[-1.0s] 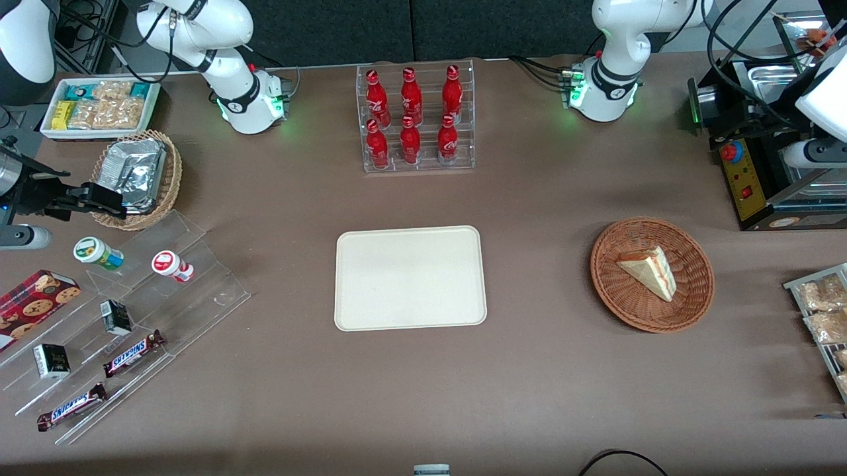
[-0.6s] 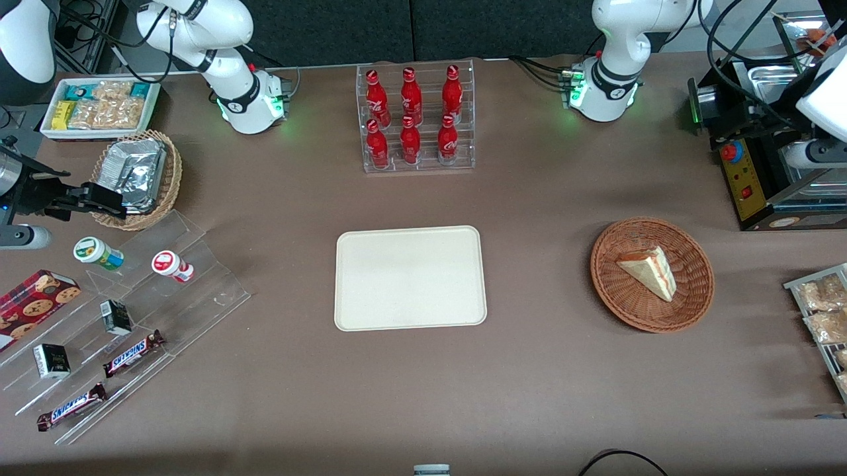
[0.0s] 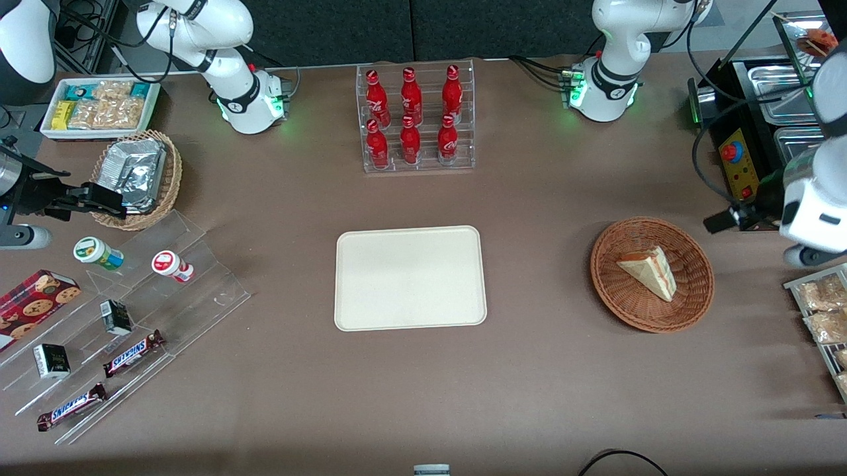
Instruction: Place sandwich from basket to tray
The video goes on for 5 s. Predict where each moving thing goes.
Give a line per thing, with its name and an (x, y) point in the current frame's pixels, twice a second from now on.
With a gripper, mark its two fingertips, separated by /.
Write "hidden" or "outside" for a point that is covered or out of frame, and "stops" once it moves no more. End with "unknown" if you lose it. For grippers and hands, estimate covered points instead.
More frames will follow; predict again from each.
triangular sandwich: (651, 271) (651, 271) (651, 271) (651, 271) (651, 271) (652, 271) (645, 265) (604, 246) (513, 254) (451, 259) (426, 266)
gripper: (709, 228)/(755, 207) (680, 268)/(711, 242) (661, 275)/(681, 248) (650, 272)/(668, 245) (643, 274)/(660, 248) (643, 273)/(653, 258) (649, 260)/(654, 252) (596, 233)/(605, 226) (502, 232)/(513, 228) (446, 237)/(456, 236) (423, 248)/(433, 247)

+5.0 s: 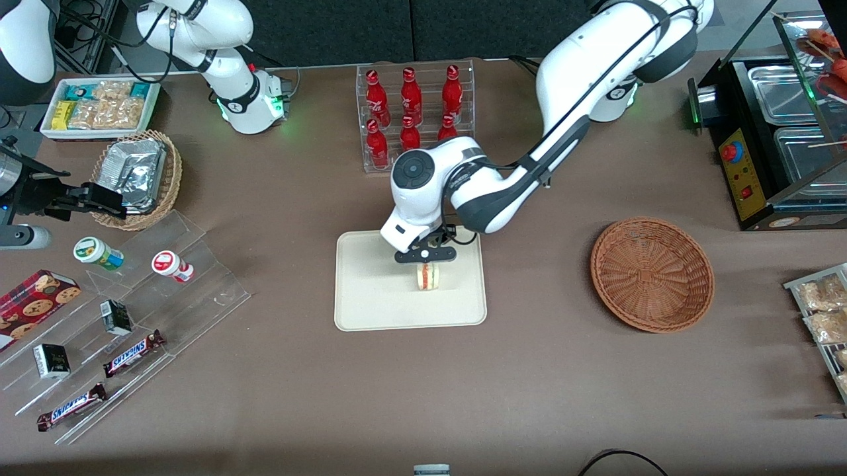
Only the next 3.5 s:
gripper: (423, 248)/(433, 247) (427, 259)/(436, 257) (419, 261)/(441, 258) (431, 253)/(471, 241) (515, 232)/(558, 207) (595, 200)/(644, 176) (704, 149)/(760, 134) (714, 139)/(768, 130)

